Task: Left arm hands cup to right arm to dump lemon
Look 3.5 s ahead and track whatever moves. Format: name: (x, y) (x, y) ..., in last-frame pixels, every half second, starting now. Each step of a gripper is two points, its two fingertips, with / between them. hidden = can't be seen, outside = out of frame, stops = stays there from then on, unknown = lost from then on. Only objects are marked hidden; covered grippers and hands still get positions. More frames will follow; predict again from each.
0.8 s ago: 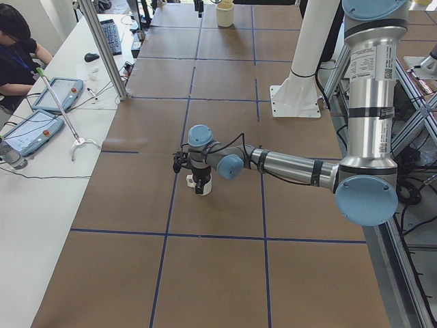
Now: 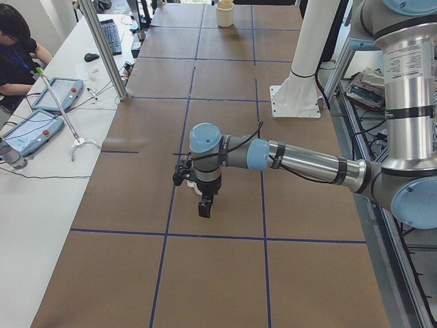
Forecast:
robot's left gripper: (207, 216)/(215, 195) (225, 234)/(229, 209) (228, 236)/(232, 211) (229, 237)/(232, 212) (232, 243)/(234, 217) (234, 246)/(236, 220) (231, 244)/(234, 219) (229, 242)/(232, 217)
robot's right gripper: (214, 8)/(211, 3) (223, 5)/outside (228, 6)/(226, 1) (230, 6)/(228, 1) (228, 5)/outside stops

